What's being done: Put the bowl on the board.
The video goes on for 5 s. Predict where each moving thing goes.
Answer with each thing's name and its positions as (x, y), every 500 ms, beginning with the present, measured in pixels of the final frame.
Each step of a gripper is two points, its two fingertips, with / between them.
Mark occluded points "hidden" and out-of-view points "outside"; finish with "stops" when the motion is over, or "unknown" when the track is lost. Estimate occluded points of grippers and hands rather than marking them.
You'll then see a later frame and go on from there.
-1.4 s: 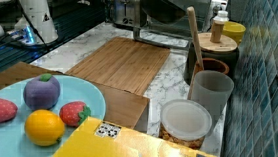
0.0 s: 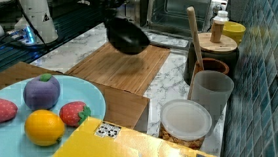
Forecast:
black bowl: (128, 36) (110, 51) (108, 57) (110, 61) stops
robot gripper: (108, 32)/(111, 31) (89, 45)/(92, 44) (86, 51)/(91, 49) (86, 54)/(93, 52) (79, 53)/(96, 50) (80, 53)/(97, 50) (81, 53)/(97, 50) stops

